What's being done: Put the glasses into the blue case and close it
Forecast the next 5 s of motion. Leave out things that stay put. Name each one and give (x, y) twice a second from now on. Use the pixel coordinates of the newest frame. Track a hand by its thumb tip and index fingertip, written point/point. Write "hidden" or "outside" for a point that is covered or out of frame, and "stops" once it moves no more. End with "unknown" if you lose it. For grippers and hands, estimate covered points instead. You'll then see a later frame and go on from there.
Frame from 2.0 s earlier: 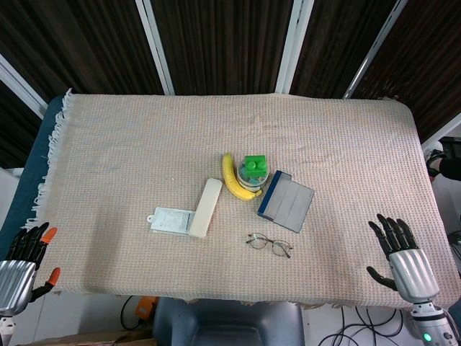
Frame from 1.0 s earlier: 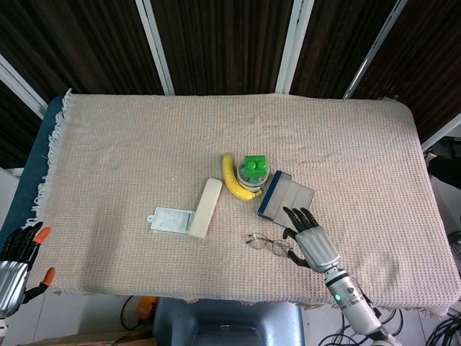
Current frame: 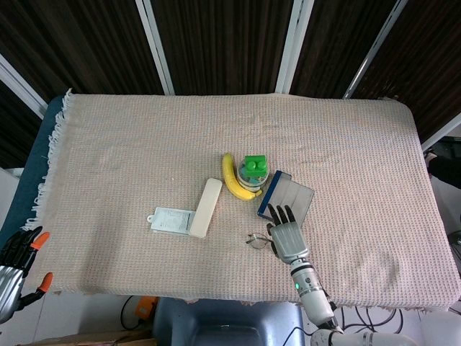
wire-rimmed glasses: (269, 245) (269, 244) (270, 247) (280, 240) (310, 217) (307, 202) (289, 201) (282, 200) (279, 199) stops
left robot hand: (50, 274)/(48, 234) (54, 275)/(53, 234) (54, 274)/(53, 234) (54, 275)/(53, 235) (56, 273)/(55, 234) (59, 268)/(59, 230) stops
right robot hand: (273, 244)/(270, 234) (272, 244)/(269, 237) (271, 247)/(268, 240) (279, 240)/(276, 233) (309, 217)/(304, 211) (302, 202)/(297, 197) (283, 202)/(278, 197) (277, 202)/(272, 197) (274, 200)/(269, 196) (276, 201)/(268, 190) (302, 210)/(292, 197)

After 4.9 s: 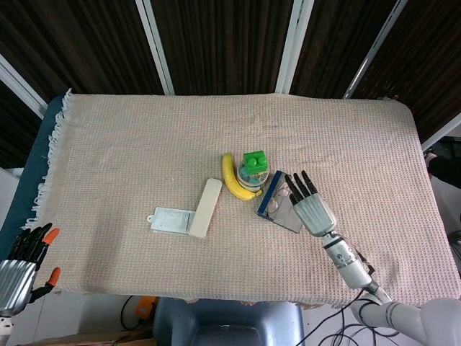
wire-rimmed glasses: (277, 198) (277, 198) (277, 198) (274, 196) (270, 191) (267, 189) (270, 188) (288, 205) (295, 213) hidden hidden
blue glasses case: (286, 201) (286, 201) (286, 201) (283, 198) (277, 193) (272, 190) (274, 189) (292, 207) (298, 214) stops
green toy block: (255, 162) (255, 162) (255, 162) (254, 162) (250, 159) stops
right robot hand: (300, 208)/(290, 195) (306, 219)/(298, 205) (303, 220)/(292, 206) (299, 214)/(288, 200) (293, 207)/(282, 194) (286, 202)/(276, 190) (285, 200)/(275, 192) (300, 219)/(292, 211) (302, 222)/(293, 214) (299, 220)/(289, 208) (297, 217)/(285, 199)

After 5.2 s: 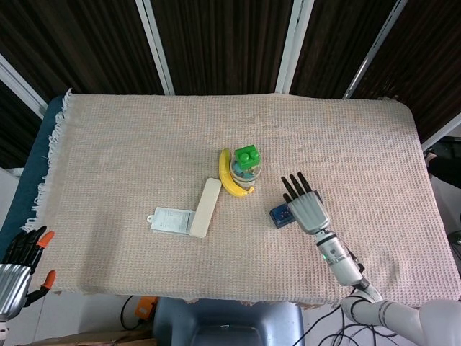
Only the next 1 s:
right robot hand: (297, 215)/(284, 195) (297, 206)/(283, 180) (357, 256)/(349, 213)

